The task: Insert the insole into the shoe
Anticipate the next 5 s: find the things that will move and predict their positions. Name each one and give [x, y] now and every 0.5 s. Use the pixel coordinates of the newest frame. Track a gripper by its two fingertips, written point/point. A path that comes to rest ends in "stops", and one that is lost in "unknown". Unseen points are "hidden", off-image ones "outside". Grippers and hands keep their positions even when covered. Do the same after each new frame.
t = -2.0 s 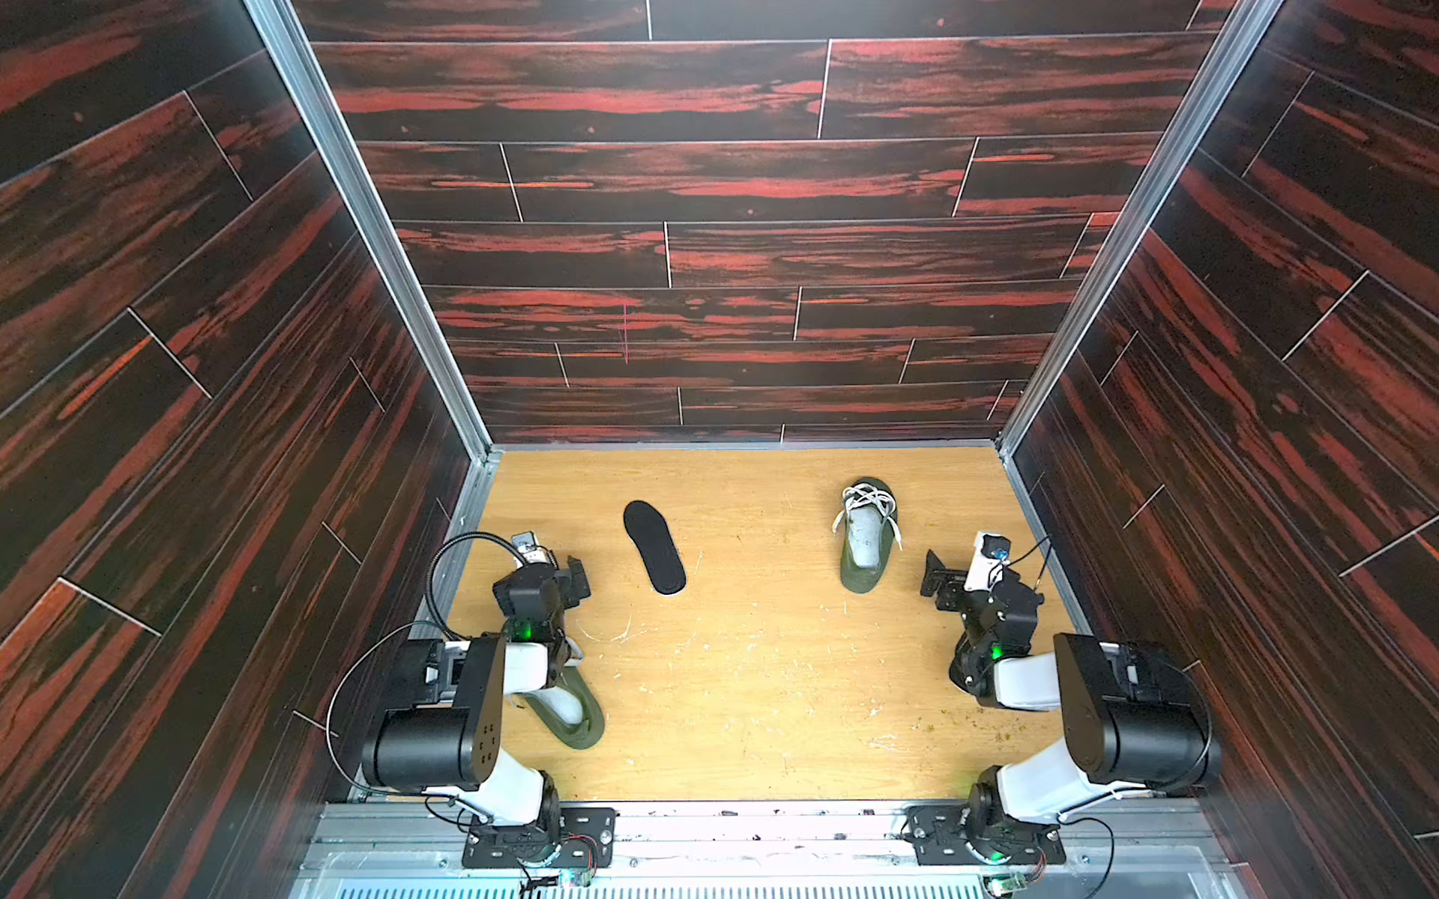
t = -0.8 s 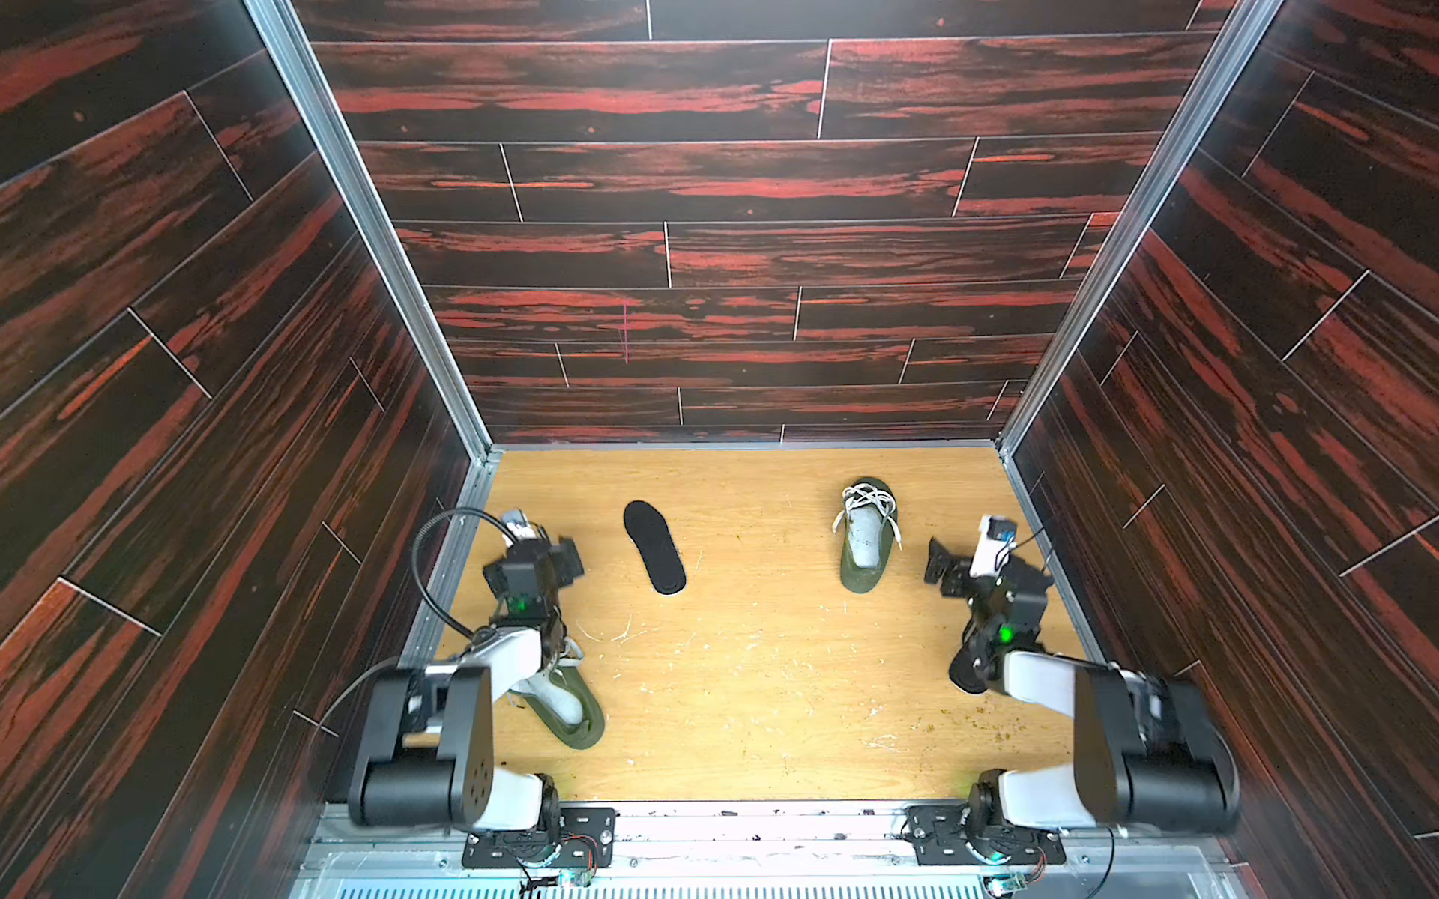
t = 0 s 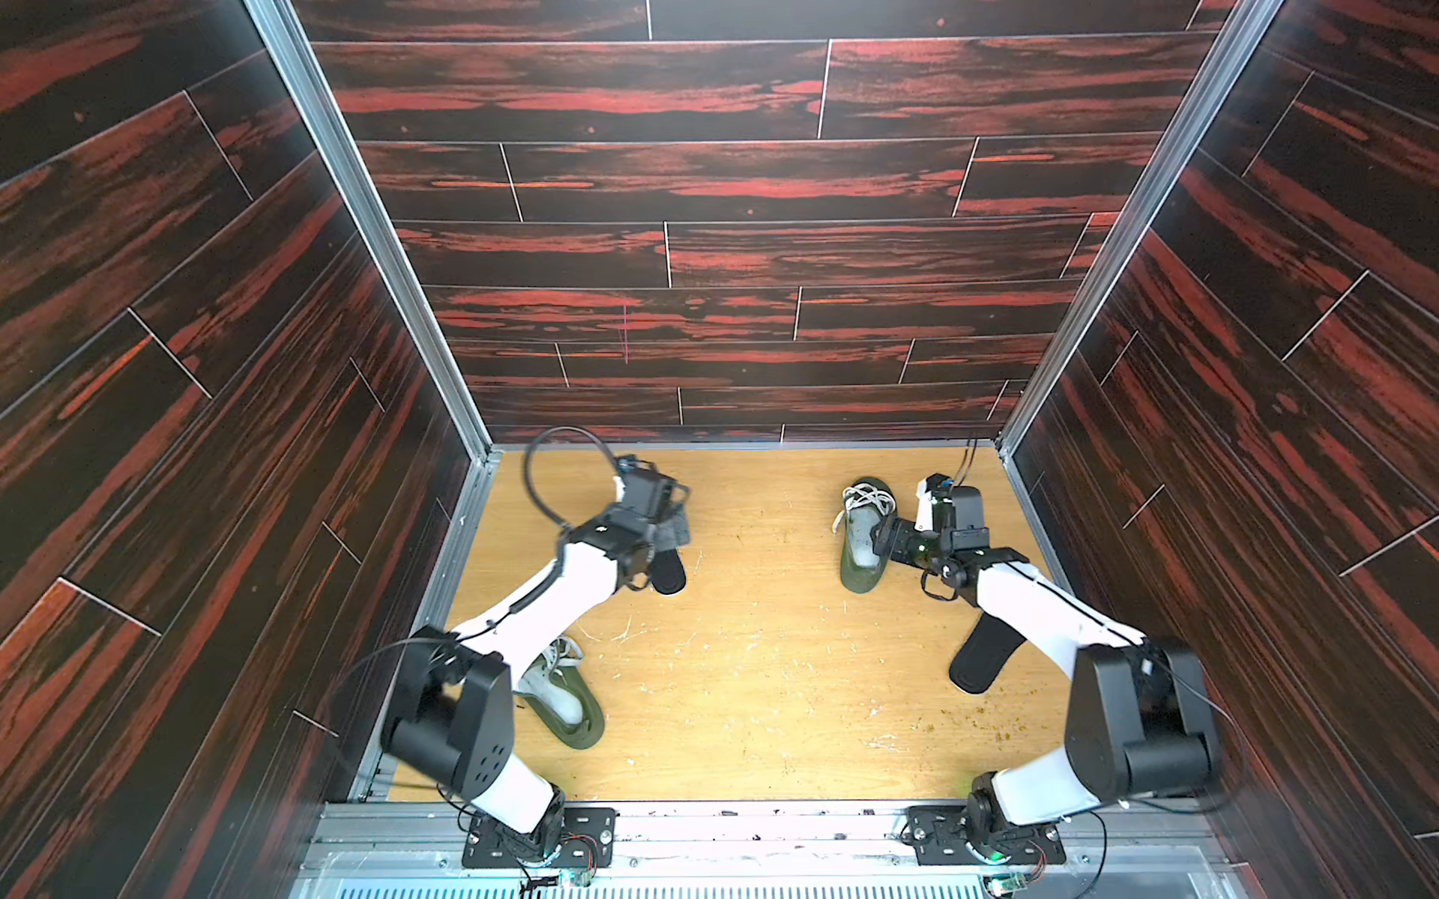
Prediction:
olive green shoe with white laces: [868, 533] [868, 533] [868, 533] [834, 562] [803, 581] [794, 581] stops
left gripper: [666, 546]/[686, 535] [705, 560]/[731, 557] [729, 562]/[756, 560] [754, 570]/[785, 568] [770, 596]/[797, 594] [758, 601]/[781, 598] [754, 597]/[769, 594] [761, 596]/[783, 595] [770, 599]/[789, 596] [775, 596]/[793, 592] [782, 583]/[798, 579]
right gripper: [884, 521]/[875, 551] [878, 519]/[873, 543] [879, 523]/[874, 540] [854, 551]/[849, 565] [819, 565]/[816, 579] [812, 566]/[810, 580] [814, 561]/[812, 578] [826, 552]/[826, 572] [845, 560]/[845, 581] [848, 564]/[848, 582] [837, 583]/[841, 601]

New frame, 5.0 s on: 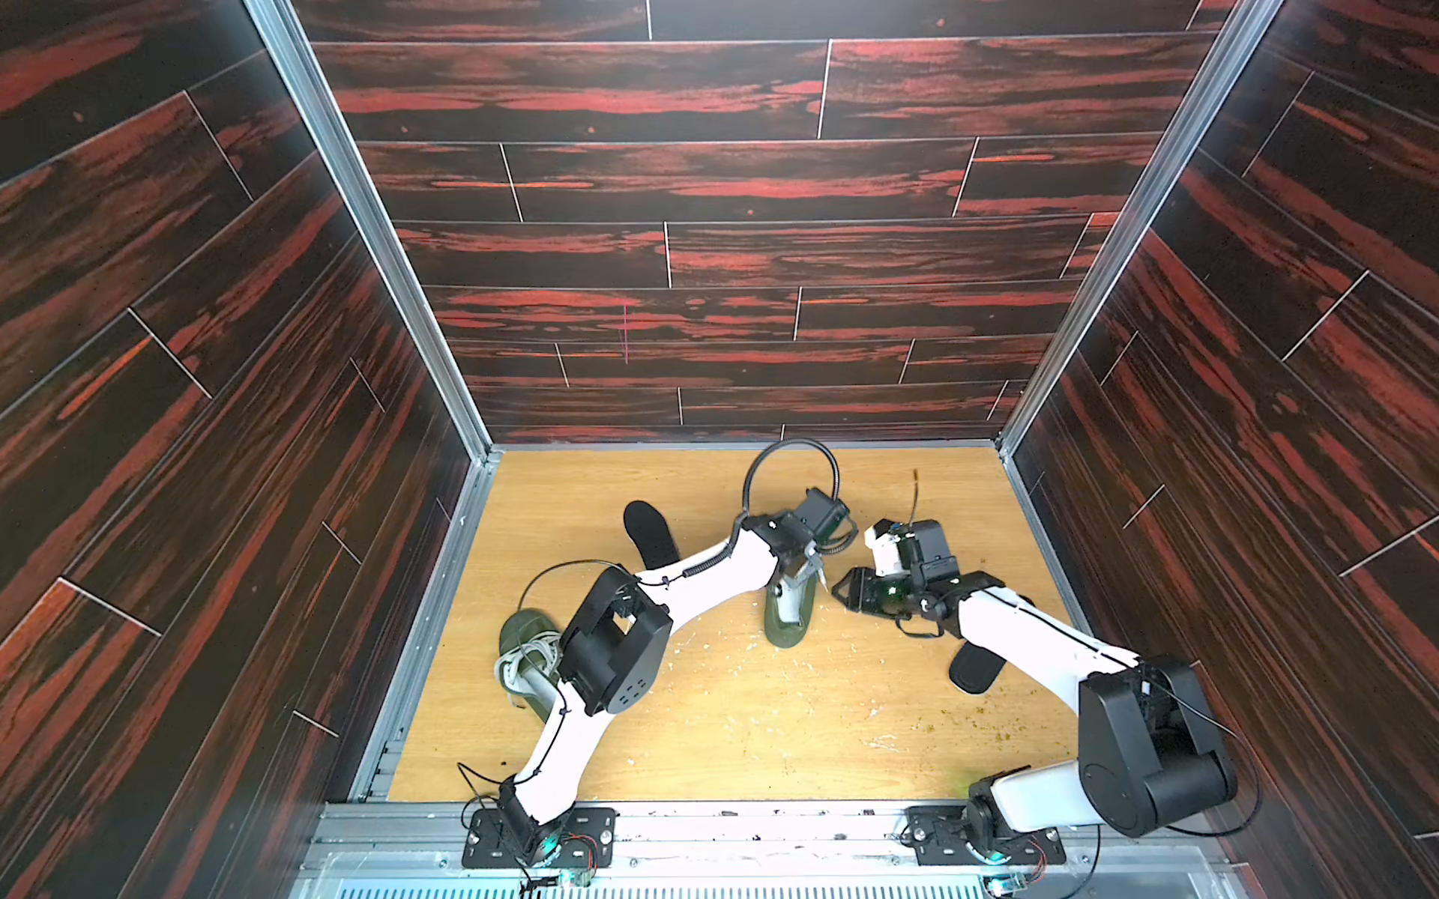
black insole: [992, 643] [992, 643] [992, 643] [992, 643] [992, 643] [992, 643] [992, 643] [981, 638] [929, 614] [908, 605] [908, 605]
left gripper: [782, 582]/[798, 578] [773, 573]/[789, 569] [767, 578]/[782, 573] [764, 578]/[780, 573] [758, 566]/[778, 566] [733, 544]/[755, 542] [719, 540]/[743, 538] [708, 536]/[733, 534] [707, 532]/[731, 530] [706, 532]/[731, 530] [631, 555]/[666, 542]
right gripper: [836, 584]/[841, 602] [809, 593]/[812, 616] [830, 582]/[830, 605] [832, 580]/[834, 600] [861, 571]/[861, 593] [949, 580]/[942, 598] [959, 597]/[951, 615] [957, 608]/[949, 626] [908, 591]/[904, 609] [908, 554]/[903, 577] [887, 547]/[883, 573]

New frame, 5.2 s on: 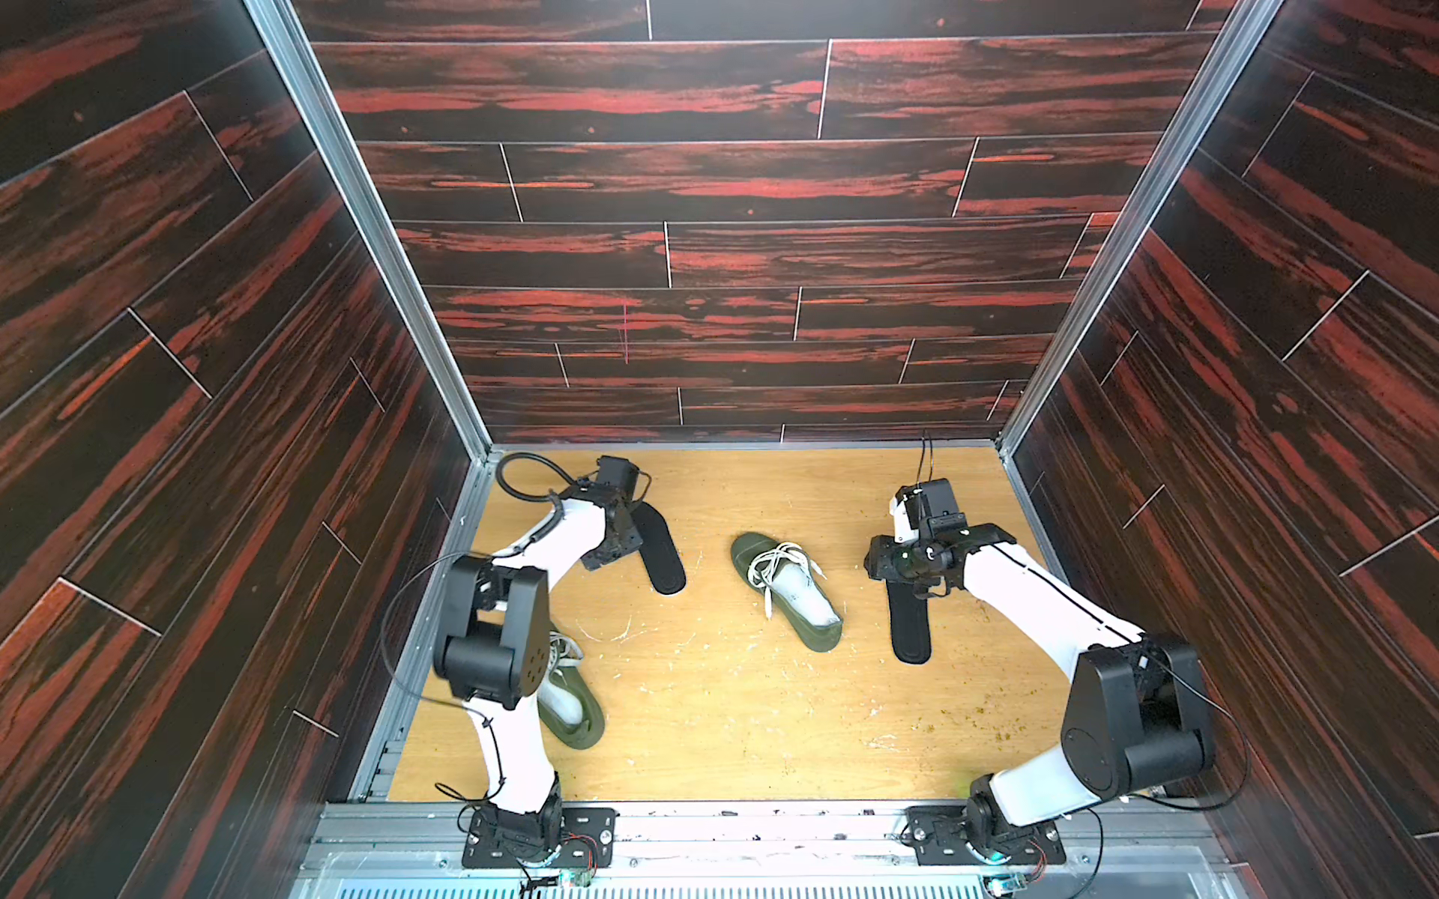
black insole: [654, 546] [654, 546] [659, 562] [673, 605] [678, 619] [677, 621] [706, 609] [742, 611] [750, 608] [746, 595] [742, 588]
left gripper: [594, 566]/[634, 548] [621, 562]/[654, 544] [616, 573]/[654, 553] [624, 613]/[665, 591] [610, 611]/[652, 588] [599, 588]/[642, 568] [639, 566]/[662, 536] [679, 565]/[696, 537] [693, 573]/[711, 550] stops
right gripper: [872, 548]/[870, 575] [868, 546]/[868, 573] [809, 544]/[812, 573] [726, 564]/[728, 592] [695, 579]/[696, 604] [688, 585]/[691, 605] [724, 581]/[729, 596] [762, 586]/[769, 599] [770, 583]/[777, 597] [769, 572]/[775, 586] [766, 571]/[774, 587]

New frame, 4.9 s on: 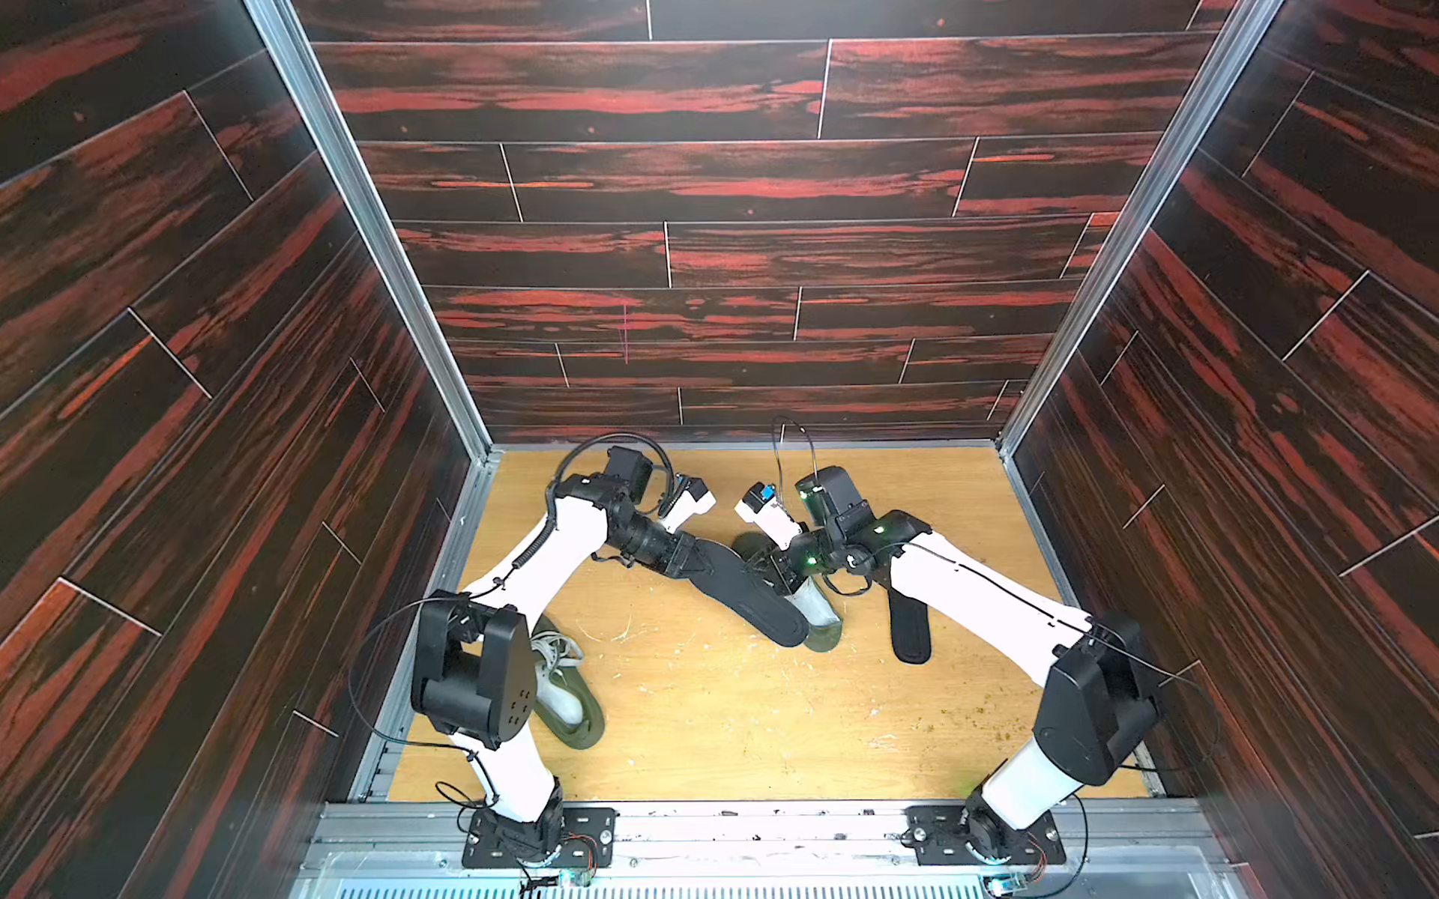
black insole: [742, 591] [740, 578] [747, 557] [742, 569] [740, 569] [741, 568] [744, 565] [761, 568] [819, 593] [877, 600] [893, 607]
left gripper: [699, 571]/[708, 555] [699, 566]/[706, 548] [706, 553]/[711, 533] [704, 564]/[708, 544] [704, 564]/[708, 544] [704, 563]/[708, 543] [706, 561]/[710, 540] [709, 555]/[715, 528] [711, 546]/[726, 522] [768, 588]/[789, 575] [780, 598]/[801, 587]
right gripper: [767, 569]/[773, 582] [764, 582]/[776, 605] [744, 618]/[769, 647] [740, 598]/[762, 627] [755, 593]/[775, 619] [760, 586]/[775, 607] [760, 579]/[772, 595] [769, 580]/[780, 593] [809, 591]/[817, 603] [858, 591]/[862, 606] [868, 596]/[872, 611]

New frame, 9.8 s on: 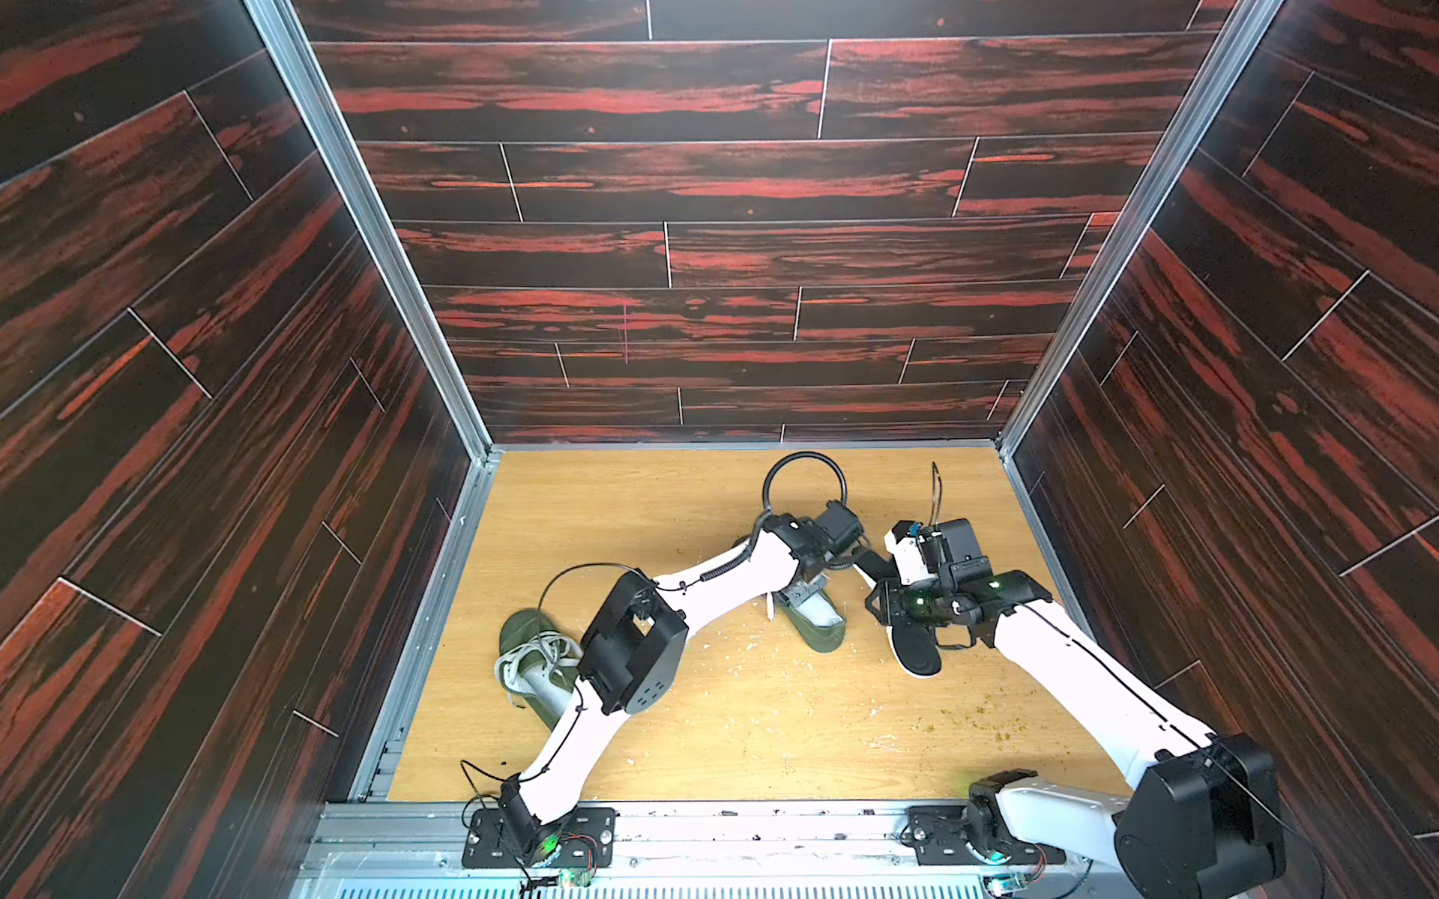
black insole: [899, 611] [871, 630] [850, 621] [846, 612] [834, 607] [830, 611] [834, 615] [826, 618] [814, 610] [804, 597] [801, 584]
left gripper: [791, 600]/[809, 589] [786, 588]/[804, 577] [782, 584]/[801, 571] [779, 578]/[795, 565] stops
right gripper: [870, 596]/[875, 611] [848, 616]/[854, 630] [828, 611]/[834, 625] [825, 607]/[832, 620] [814, 605]/[822, 618] [808, 601]/[819, 620] [829, 586]/[838, 613] [840, 590]/[849, 619] [823, 585]/[828, 611] [811, 575]/[815, 595] [803, 564]/[807, 582]

